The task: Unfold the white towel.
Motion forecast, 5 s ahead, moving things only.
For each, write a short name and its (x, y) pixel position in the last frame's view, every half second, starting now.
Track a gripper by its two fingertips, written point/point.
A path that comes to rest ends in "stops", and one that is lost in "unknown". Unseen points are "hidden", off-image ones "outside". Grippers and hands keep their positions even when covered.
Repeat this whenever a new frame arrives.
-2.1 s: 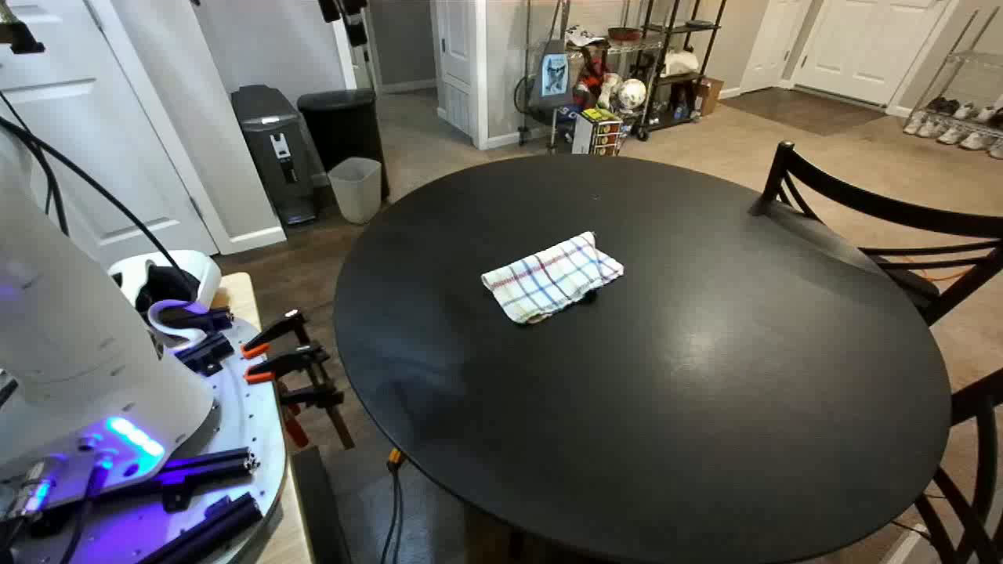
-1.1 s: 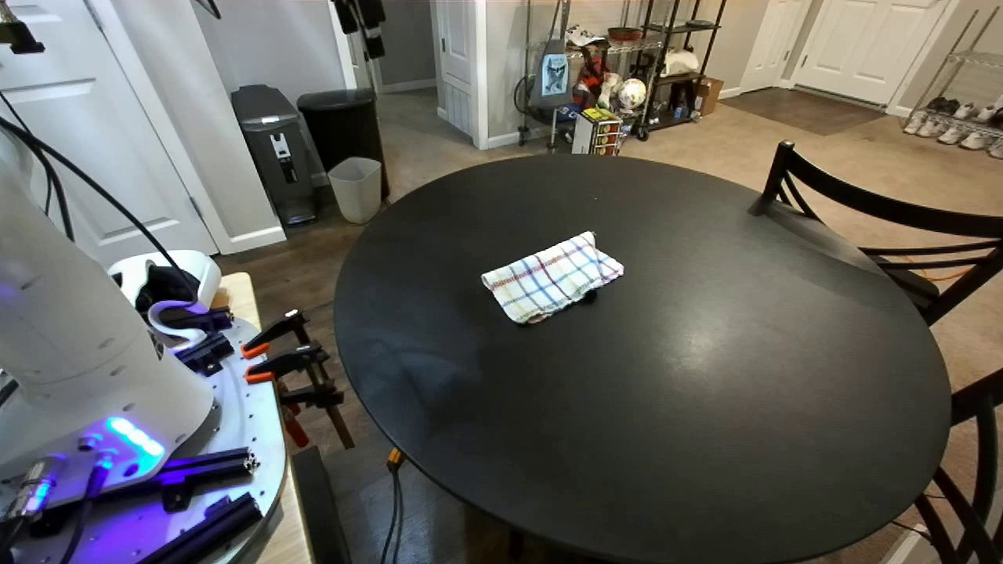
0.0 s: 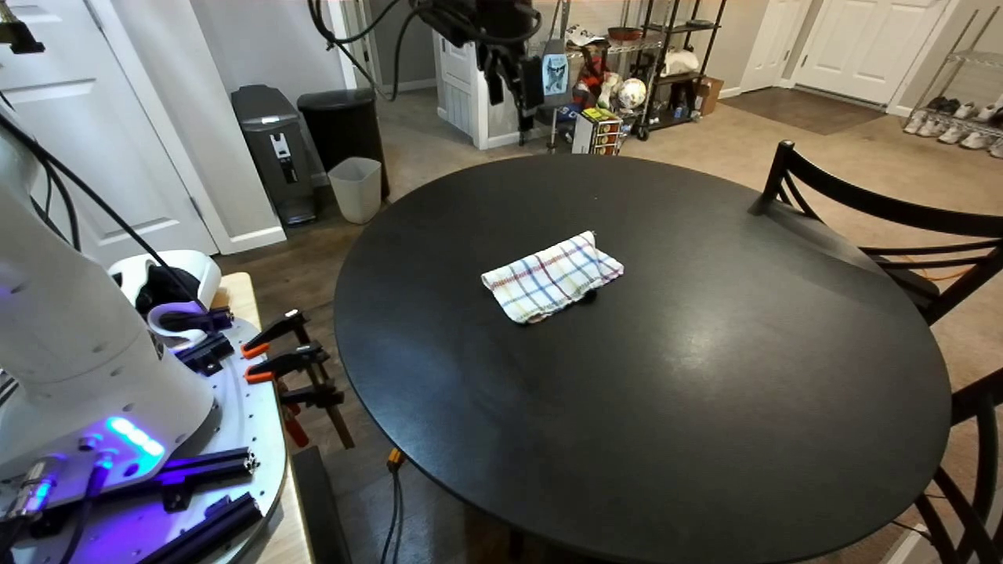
gripper: (525, 129)/(499, 105) (564, 136)/(534, 113) (581, 181)/(553, 155) (599, 219)/(572, 189) (608, 228)/(582, 198) (607, 230)/(581, 201) (599, 266)/(576, 234) (606, 286)/(584, 253) (612, 290)/(591, 257) (612, 290)/(592, 255) (598, 289)/(581, 253)

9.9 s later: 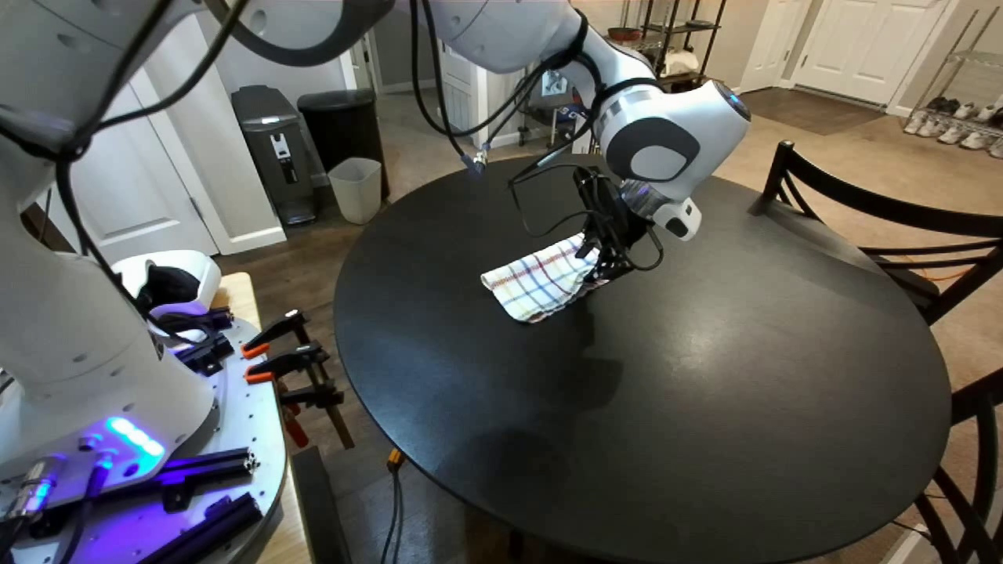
gripper: (588, 282)/(579, 259) (583, 273)/(582, 269) (590, 259)/(589, 258) (578, 247)/(578, 246) (559, 241)/(558, 240) (559, 238)/(559, 238) (551, 240)/(551, 239) (539, 238)/(538, 237) (532, 233)/(532, 233) (514, 236)/(513, 235) (513, 229)/(513, 228)

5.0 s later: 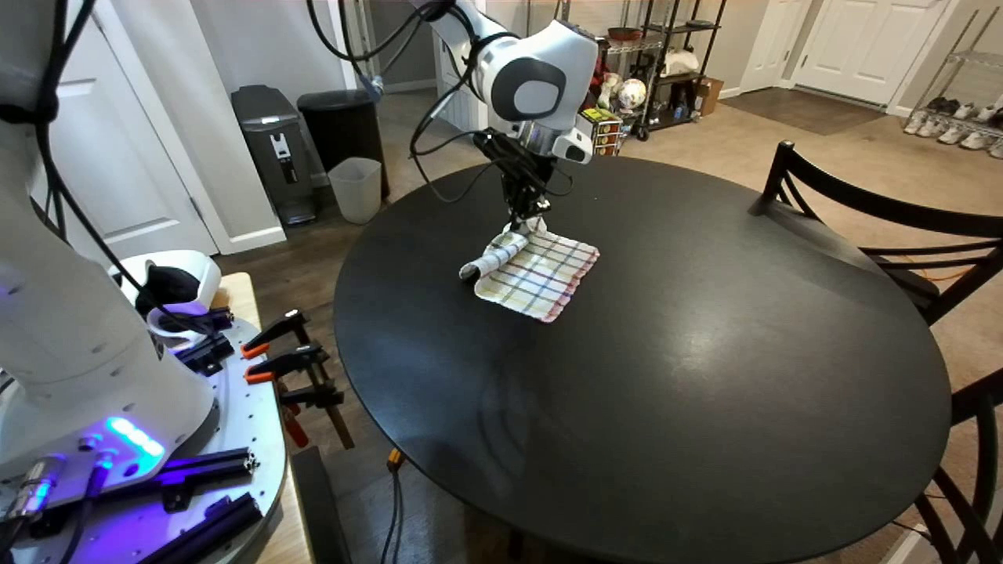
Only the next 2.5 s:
white plaid towel: (533, 271) (521, 271) (506, 274) stops
gripper: (513, 229)/(513, 228) (478, 231)/(477, 230) (450, 242)/(446, 238) (453, 248)/(433, 232) (480, 245)/(449, 221) (500, 247)/(471, 222)

